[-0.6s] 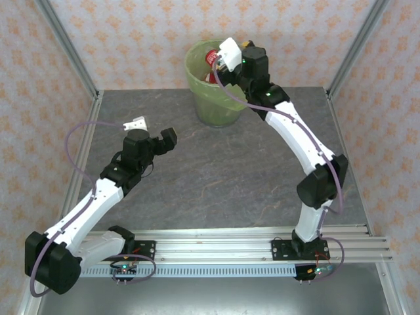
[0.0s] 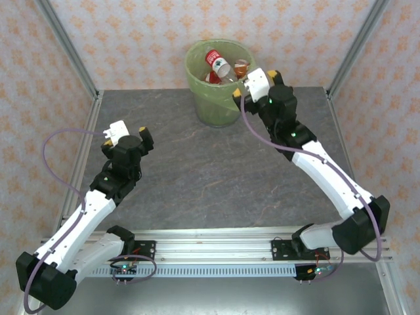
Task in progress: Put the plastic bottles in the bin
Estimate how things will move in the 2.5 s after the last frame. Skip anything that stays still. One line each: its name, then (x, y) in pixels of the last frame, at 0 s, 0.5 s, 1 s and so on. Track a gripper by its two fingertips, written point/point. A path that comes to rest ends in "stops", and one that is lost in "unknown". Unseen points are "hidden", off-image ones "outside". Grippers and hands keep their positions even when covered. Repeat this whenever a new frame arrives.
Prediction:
robot's left gripper: (114, 140)/(140, 130) (96, 155)/(120, 142) (113, 157)/(136, 149) (121, 152)/(144, 147) stops
robot's right gripper: (240, 89)/(267, 74) (265, 120)/(292, 115) (288, 141)/(312, 147) (284, 145)/(306, 150) (285, 151)/(307, 157) (287, 141)/(308, 147)

